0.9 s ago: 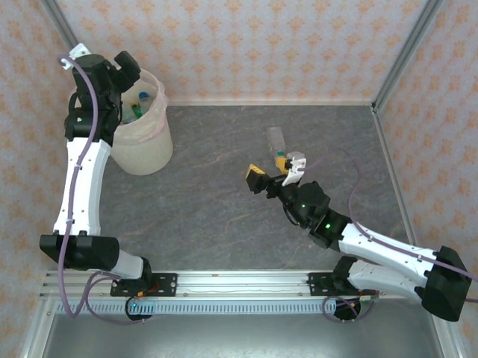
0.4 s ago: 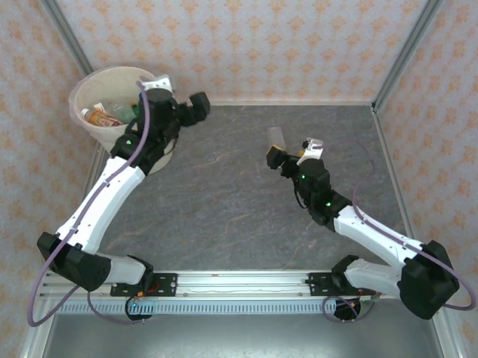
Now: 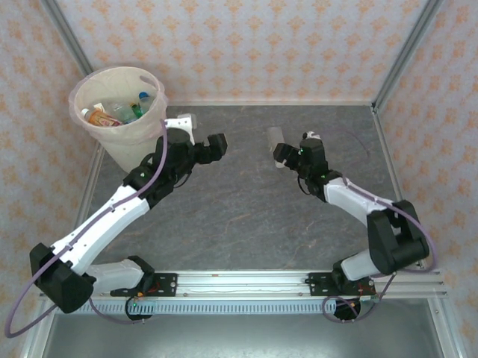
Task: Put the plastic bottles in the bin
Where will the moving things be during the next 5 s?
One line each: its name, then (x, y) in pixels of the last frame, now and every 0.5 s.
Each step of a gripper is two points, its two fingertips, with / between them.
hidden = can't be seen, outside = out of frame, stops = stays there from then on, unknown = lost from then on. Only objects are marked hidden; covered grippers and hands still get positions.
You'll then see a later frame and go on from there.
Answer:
clear plastic bottle with white cap: (277, 145) (277, 145) (277, 145) (273, 143) (248, 143) (232, 147) (225, 147) (219, 146) (158, 105) hidden hidden
robot's left gripper: (193, 139)/(221, 136) (192, 149)/(218, 146) (192, 150)/(217, 145) (194, 148)/(217, 142) (207, 144)/(224, 138) (213, 144)/(230, 138) (220, 141)/(230, 139) (211, 137)/(221, 134) (142, 101)/(152, 93) (79, 82)/(93, 69) (72, 80)/(91, 65)
robot's right gripper: (279, 148)/(298, 156) (275, 151)/(289, 157) (273, 157)/(284, 161) (271, 162)/(279, 164) (246, 163)/(255, 161) (234, 170)/(241, 166) (230, 173)/(237, 168) (229, 172)/(247, 160) (239, 168)/(260, 157) (244, 169)/(264, 158) (246, 171)/(266, 160)

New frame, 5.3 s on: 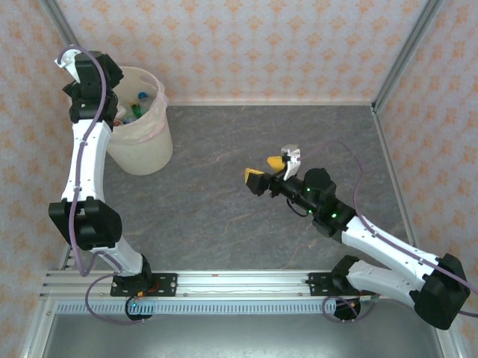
clear plastic bottle with white cap: (102, 91) (102, 92) (106, 95) (115, 97) (119, 96) (122, 92) (126, 91) (126, 95) stops
robot's left gripper: (75, 85)/(100, 64) (79, 87)/(106, 66) (86, 89)/(110, 71) (103, 81)/(126, 65) (94, 71)/(118, 54) (101, 60)/(123, 43) (120, 63)/(142, 49) (119, 68)/(142, 55) (135, 135)/(160, 124) (123, 182)/(149, 169) (128, 176)/(154, 166)
robot's right gripper: (247, 170)/(268, 160) (251, 165)/(273, 157) (252, 165)/(275, 158) (253, 166)/(275, 159) (252, 166)/(275, 159) (253, 167)/(275, 160) (251, 169)/(274, 163) (254, 166)/(277, 160) (283, 150)/(309, 154) (312, 151)/(340, 159) (328, 162)/(354, 171)

